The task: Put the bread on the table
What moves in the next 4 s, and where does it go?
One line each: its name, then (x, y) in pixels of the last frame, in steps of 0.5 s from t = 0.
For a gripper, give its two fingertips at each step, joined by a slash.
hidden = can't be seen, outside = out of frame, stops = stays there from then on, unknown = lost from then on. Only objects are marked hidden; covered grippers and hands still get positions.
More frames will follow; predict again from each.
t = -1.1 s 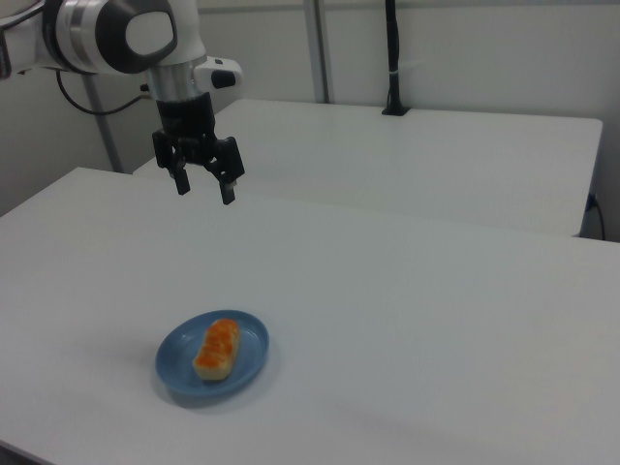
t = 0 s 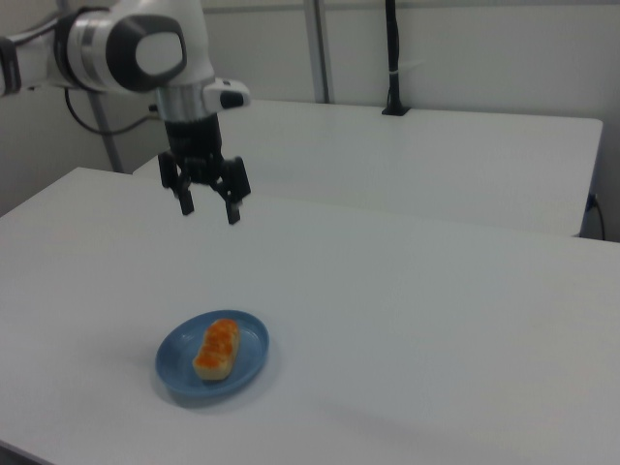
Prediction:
golden bread roll: (217, 350) (217, 350) (217, 350) (217, 344) (217, 337) (280, 347) (323, 360) (348, 370) (348, 370)
black robot gripper: (188, 213)/(234, 223) (196, 321)/(243, 327) (195, 348)/(241, 352) (198, 342)/(236, 348) (203, 332)/(230, 342) (266, 343)/(292, 355) (304, 342)/(341, 354) (309, 320)/(359, 331) (213, 206)/(251, 213)

